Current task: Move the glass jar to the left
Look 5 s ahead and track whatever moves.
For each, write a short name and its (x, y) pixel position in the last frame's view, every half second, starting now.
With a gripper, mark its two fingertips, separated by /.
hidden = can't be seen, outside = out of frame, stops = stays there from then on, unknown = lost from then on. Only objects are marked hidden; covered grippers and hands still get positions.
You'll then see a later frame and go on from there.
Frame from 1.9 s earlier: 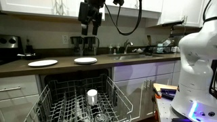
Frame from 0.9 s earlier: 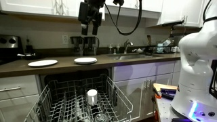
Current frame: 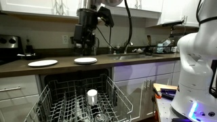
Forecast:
gripper: (89, 54)/(80, 54) (91, 72)/(84, 75) (93, 83)/(86, 89) (92, 89)/(86, 99) (92, 91)/(86, 100) (94, 101)/(89, 113) (98, 108)/outside (100, 112)/outside (100, 112)/outside (100, 111)/outside (101, 110)/outside

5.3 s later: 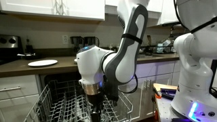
gripper: (102, 110)/outside (102, 110)/outside (99, 111)/outside (98, 115)/outside (99, 116)/outside (100, 116)/outside (101, 117)/outside (102, 117)/outside (104, 118)/outside stops

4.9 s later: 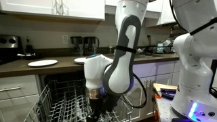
clear glass jar: (101, 121) (101, 121) (102, 121) (103, 120) (104, 119) (104, 116) (103, 113) (103, 111) (103, 111) (103, 110) (100, 105)
gripper: (104, 118)/outside (103, 119)/outside (104, 118)/outside (106, 117)/outside (106, 114)/outside (105, 110)/(98, 121) (104, 105)/(97, 117) (104, 103)/(97, 114) (104, 104)/(97, 115) (105, 101)/(98, 113) (102, 94)/(96, 106)

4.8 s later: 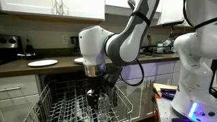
clear glass jar: (102, 107) (98, 102) (93, 97) (87, 93) (79, 92) (74, 94) (71, 96) (68, 98) (65, 100) (63, 104) (62, 106)
gripper: (103, 97)/(97, 109) (101, 92)/(95, 102) (96, 87)/(89, 96) (89, 83)/(82, 92) (82, 83)/(74, 91) (76, 85)/(69, 93) (74, 87)/(67, 95) (71, 88)/(64, 96) (67, 91)/(60, 99) (65, 94)/(58, 103) (65, 96)/(58, 105)

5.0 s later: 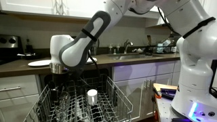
clear glass jar: (62, 106) (62, 108) (62, 110) (62, 111) (61, 111) (60, 112) (60, 112) (62, 112) (65, 113) (67, 114) (67, 114)
gripper: (65, 96)/(58, 105) (64, 98)/(58, 107) (64, 100)/(58, 109) (63, 102)/(57, 111) (62, 104)/(56, 113) (62, 105)/(56, 115) (62, 105)/(55, 115) (62, 104)/(55, 114) (61, 103)/(54, 114) (59, 103)/(52, 113) (58, 100)/(49, 112)

